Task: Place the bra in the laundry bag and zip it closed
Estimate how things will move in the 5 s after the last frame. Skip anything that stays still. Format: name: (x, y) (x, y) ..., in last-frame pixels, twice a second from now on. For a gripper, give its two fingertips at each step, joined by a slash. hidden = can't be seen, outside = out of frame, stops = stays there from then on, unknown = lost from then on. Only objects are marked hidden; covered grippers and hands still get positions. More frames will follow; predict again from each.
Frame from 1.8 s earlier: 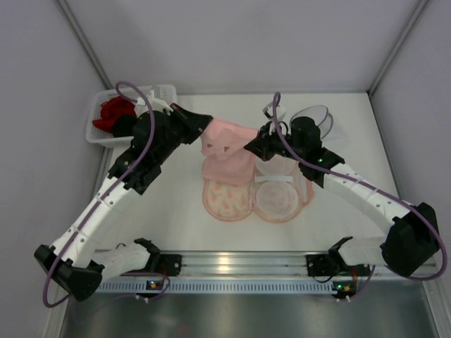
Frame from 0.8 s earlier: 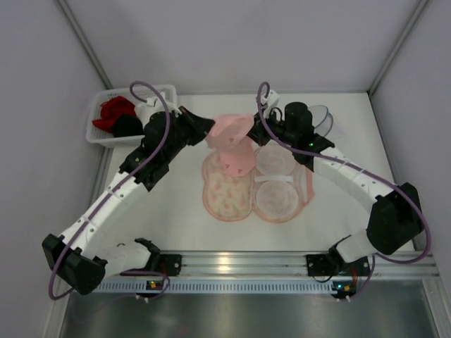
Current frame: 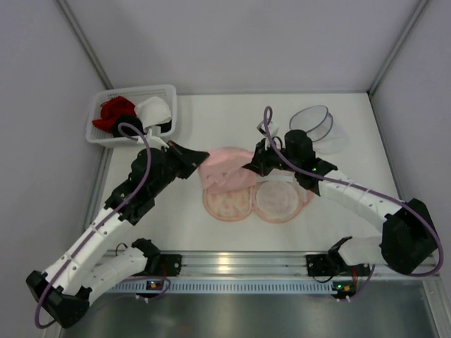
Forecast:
pink bra: (227, 172) (228, 178) (228, 180) (228, 181) (228, 180) (228, 177) (228, 176) (228, 176) (228, 176) (228, 177) (228, 183)
robot's left gripper: (208, 154)/(208, 154) (207, 156)/(207, 156) (210, 155)/(210, 155) (212, 152)/(212, 152) (213, 154)/(213, 154) (195, 155)/(215, 143) (203, 185)/(224, 180) (200, 198)/(216, 193) (205, 199)/(208, 197) (207, 199)/(207, 199) (212, 209)/(212, 209)
robot's right gripper: (242, 165)/(242, 165) (241, 176)/(241, 176) (241, 169)/(241, 169) (236, 167)/(247, 162) (247, 160)/(259, 155) (249, 165)/(261, 160) (249, 170)/(261, 166) (250, 170)/(261, 166) (252, 173)/(264, 169) (256, 172)/(269, 171) (258, 171)/(270, 171)

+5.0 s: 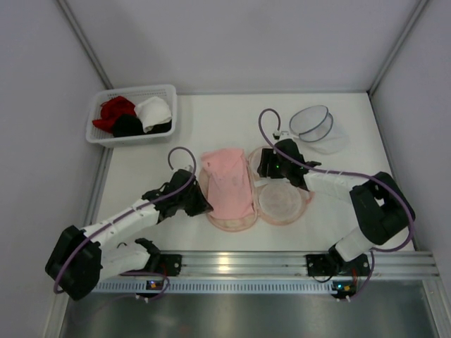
pink bra: (228, 184) (230, 187) (232, 193) (233, 194) (231, 194) (230, 194) (232, 194) (234, 194) (235, 197) stops
robot's left gripper: (212, 210)/(212, 210) (217, 212)/(217, 212) (222, 220)/(222, 219) (206, 193)/(225, 189) (189, 191)/(203, 185) (196, 191)/(204, 187) (202, 194)/(207, 192) (204, 189)/(204, 189) stops
robot's right gripper: (258, 171)/(270, 171) (260, 173)/(273, 174) (261, 173)/(273, 174) (260, 175)/(273, 176) (247, 218)/(260, 220) (253, 217)/(261, 219) (259, 215)/(259, 215) (261, 219)/(261, 219) (257, 221)/(267, 224) (258, 186)/(268, 187) (258, 218)/(266, 219)

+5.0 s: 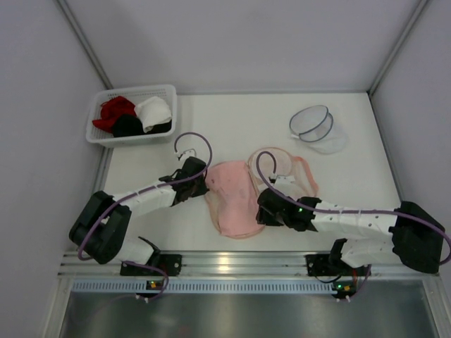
pink bra: (235, 198) (233, 195) (232, 194) (233, 194) (232, 194) (234, 194) (236, 195) (240, 197) (250, 205) stops
pink-trimmed clamshell mesh laundry bag: (259, 192) (259, 192) (259, 192) (259, 192) (259, 192) (260, 192) (261, 192) (263, 194) (269, 198) stops
robot's left gripper: (205, 189)/(205, 189) (205, 189)/(205, 189) (206, 189)/(206, 189) (206, 189)/(206, 189) (205, 189)/(205, 189) (205, 189)/(205, 189) (206, 189)/(206, 189) (208, 190)/(208, 190) (220, 207)/(221, 207) (191, 191)/(206, 187) (191, 191)/(205, 188)
robot's right gripper: (257, 218)/(265, 218) (249, 213)/(250, 213) (254, 217)/(259, 217) (250, 209)/(263, 209) (252, 221)/(260, 222) (262, 217)/(262, 217) (250, 212)/(265, 211) (246, 205)/(262, 204) (238, 182)/(253, 180) (237, 194)/(247, 193) (234, 202)/(243, 200)

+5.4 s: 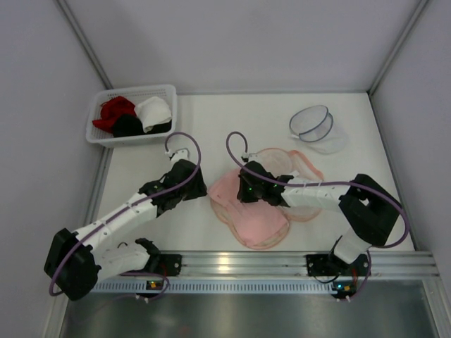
robot's left gripper: (192, 191)/(206, 188) (199, 190)/(214, 188) (212, 195)/(225, 191) (222, 184)/(222, 184) (217, 168)/(217, 168) (208, 172)/(219, 162) (208, 169)/(222, 162) (192, 151)/(205, 142) (206, 171)/(222, 172) (208, 186)/(222, 187) (232, 178)/(234, 179)
robot's right gripper: (238, 197)/(238, 197) (239, 189)/(239, 189) (243, 194)/(243, 194) (245, 197)/(245, 197) (245, 198)/(250, 198) (244, 204)/(251, 203) (245, 205)/(250, 204) (245, 206)/(250, 205) (245, 206)/(250, 205) (245, 206)/(250, 205) (251, 206)/(254, 206)

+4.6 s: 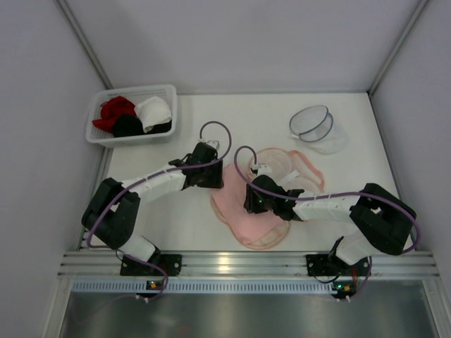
pink bra: (247, 203) (258, 205) (263, 213) (262, 219) (261, 220) (261, 222) (265, 224) stops
pink-trimmed clamshell mesh laundry bag: (267, 199) (270, 200) (273, 204) (273, 205) (273, 206) (274, 206) (277, 208) stops
robot's left gripper: (213, 185)/(223, 185) (236, 179)/(237, 179) (237, 196)/(238, 196) (229, 210)/(235, 206) (221, 187)/(235, 185) (224, 205)/(229, 204) (237, 204)/(239, 204) (229, 215)/(239, 215) (228, 180)/(244, 183) (237, 192)/(249, 198) (239, 197)/(248, 201)
robot's right gripper: (245, 206)/(250, 205) (253, 205)/(257, 205) (263, 195)/(271, 195) (266, 198)/(275, 197) (266, 202)/(277, 201) (273, 211)/(283, 212) (276, 221)/(285, 221) (276, 217)/(286, 218) stops

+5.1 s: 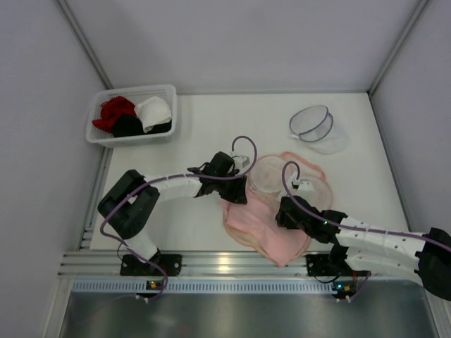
pink bra: (266, 227) (270, 230) (271, 231) (270, 230) (271, 230) (274, 229) stops
robot's left gripper: (242, 201)/(247, 204) (256, 203)/(257, 203) (256, 207)/(262, 207) (237, 194)/(250, 195) (230, 212)/(244, 213) (248, 218)/(250, 218) (254, 223)/(258, 223) (242, 204)/(257, 207) (228, 209)/(239, 210) (240, 221)/(250, 222) (230, 211)/(248, 214)
robot's right gripper: (277, 217)/(287, 218) (277, 216)/(287, 217) (279, 214)/(288, 215) (279, 214)/(288, 215) (279, 214)/(288, 215) (279, 214)/(288, 215) (279, 214)/(289, 215) (277, 209)/(288, 210) (275, 202)/(290, 201) (280, 206)/(295, 207) (281, 208)/(300, 209)

